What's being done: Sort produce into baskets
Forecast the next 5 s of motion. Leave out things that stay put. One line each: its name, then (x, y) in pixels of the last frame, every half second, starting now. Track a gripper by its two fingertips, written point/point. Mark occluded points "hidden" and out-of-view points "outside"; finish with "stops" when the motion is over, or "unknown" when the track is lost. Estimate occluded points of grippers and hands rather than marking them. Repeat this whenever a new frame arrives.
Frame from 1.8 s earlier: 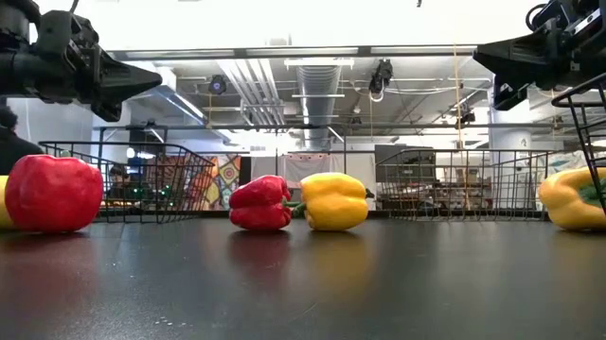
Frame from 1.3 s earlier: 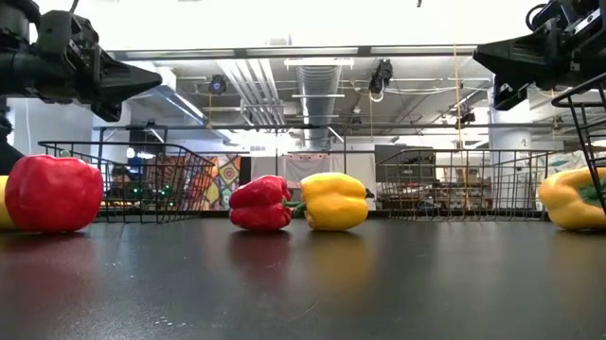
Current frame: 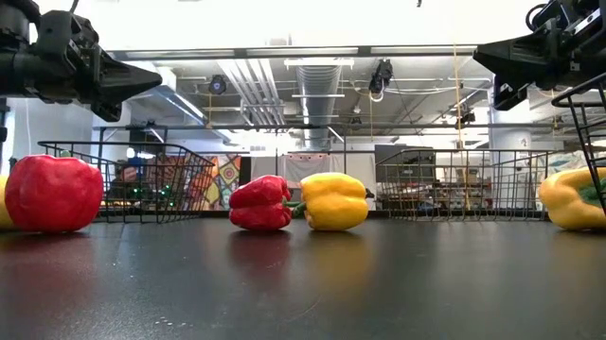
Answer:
left gripper: (162, 79)/(160, 77) (162, 79)/(160, 77) (159, 59)/(157, 56) (165, 37)/(163, 35) (195, 34)/(192, 32) (254, 50)/(249, 59) (293, 64)/(283, 85) (265, 136)/(260, 136) (259, 188)/(262, 182) (269, 212)/(270, 203) (272, 220)/(266, 209)

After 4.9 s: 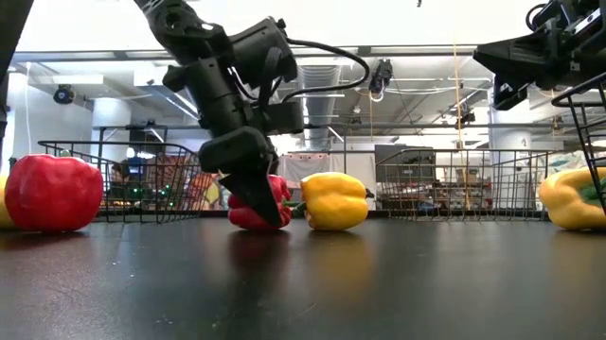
small red bell pepper: (259, 203) (219, 174) (178, 146) (157, 149) (149, 173) (144, 195) (145, 200) stops
left gripper: (280, 227)/(276, 215) (240, 192)/(224, 181) (199, 158)/(172, 148) (176, 160)/(148, 150) (164, 187)/(143, 177) (157, 211)/(141, 201) (158, 212)/(138, 203) (162, 189)/(141, 185) (172, 127)/(154, 138) (169, 56)/(158, 90) (130, 8)/(129, 68)

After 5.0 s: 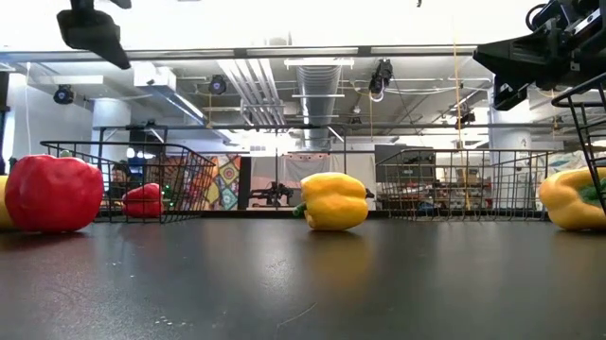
large red bell pepper: (54, 194) (54, 194) (54, 194) (61, 194) (69, 194) (93, 176) (146, 90) (159, 89) (140, 157) (124, 182) (125, 191)
left gripper: (130, 8)/(129, 68) (75, 97)/(44, 119) (71, 139)/(32, 139) (79, 166)/(34, 158) (88, 195)/(35, 179) (109, 187)/(59, 169) (162, 97)/(120, 88) (177, 96)/(138, 90) (158, 166)/(119, 157) (143, 194)/(101, 184) (144, 200)/(98, 190)

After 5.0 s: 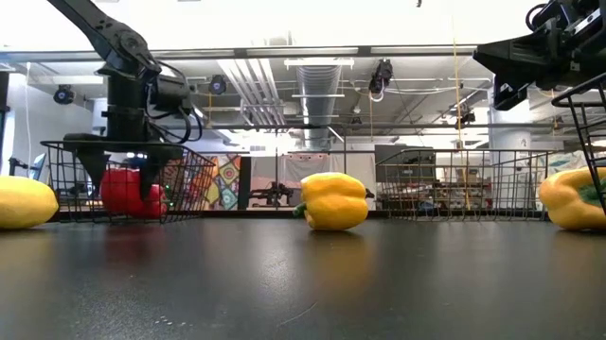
left gripper: (144, 200)/(98, 190) (148, 203)/(100, 195) (138, 141)/(86, 157) (128, 78)/(73, 119) (118, 16)/(59, 80) outside outside outside outside outside (156, 95)/(141, 81)

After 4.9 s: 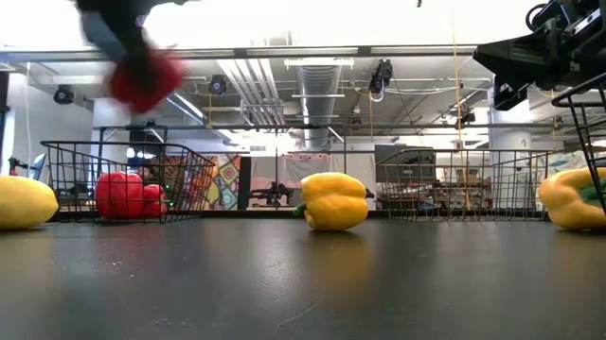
glossy red bell pepper: (145, 81) (180, 111) (172, 153) (161, 166) (155, 169) (153, 179) (153, 191) stops
left gripper: (148, 89)/(135, 74) (191, 122)/(165, 108) (187, 165)/(156, 155) (177, 178)/(145, 168) (170, 182)/(137, 172) (185, 143)/(154, 142) (213, 76)/(186, 83) (236, 12)/(212, 13) outside (297, 45)/(304, 83) (331, 118)/(321, 141)

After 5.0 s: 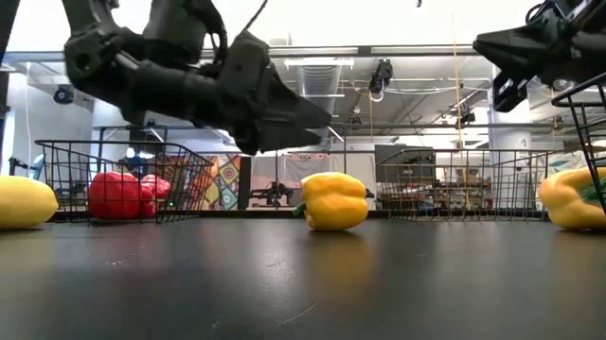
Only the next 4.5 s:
yellow bell pepper: (333, 201) (333, 201) (333, 201) (333, 201) (333, 199) (301, 197) (309, 201) (355, 186) (401, 172) (447, 157)
left gripper: (331, 118)/(321, 141) (292, 96)/(288, 121) (224, 95)/(251, 121) (228, 106)/(249, 126) (228, 110)/(246, 129) (223, 129)/(241, 144) (236, 159)/(234, 161) (237, 155)/(235, 158) (238, 151)/(236, 154) (240, 147)/(238, 150)
right gripper: (473, 43)/(476, 40) (447, 11)/(450, 8) (370, 43)/(373, 50) (346, 76)/(350, 91) (338, 178)/(336, 174) (322, 199)/(324, 192) (312, 205)/(313, 197) (351, 190)/(364, 184) (390, 174)/(415, 170) (429, 159)/(466, 156)

